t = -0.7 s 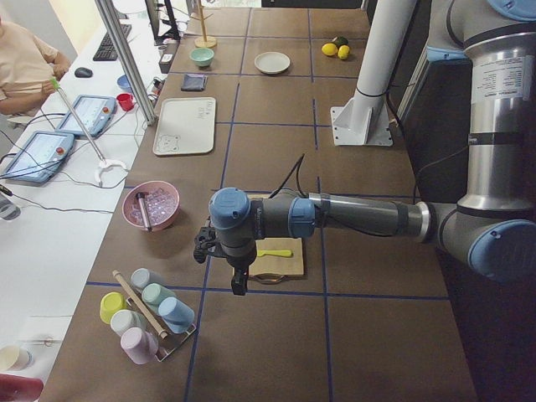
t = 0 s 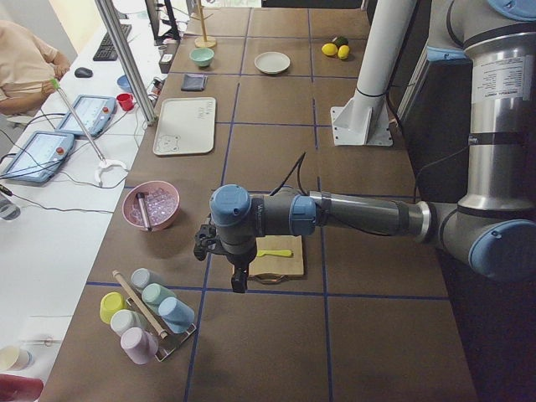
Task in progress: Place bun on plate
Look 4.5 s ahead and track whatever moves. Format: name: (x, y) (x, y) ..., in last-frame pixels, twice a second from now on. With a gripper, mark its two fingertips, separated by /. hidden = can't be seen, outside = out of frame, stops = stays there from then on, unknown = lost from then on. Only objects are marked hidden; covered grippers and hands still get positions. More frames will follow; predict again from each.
cream round plate: (272, 63) (272, 63) (272, 63) (273, 63) (274, 64) (268, 68) (264, 82) (267, 108) (270, 118) (271, 120)
right gripper: outside outside (270, 54)/(270, 52) (272, 55)/(272, 53) (274, 56)/(274, 54) (268, 59)/(268, 58) (264, 72)/(264, 70) (268, 96)/(268, 95) (268, 105)/(268, 103) (268, 106)/(268, 104)

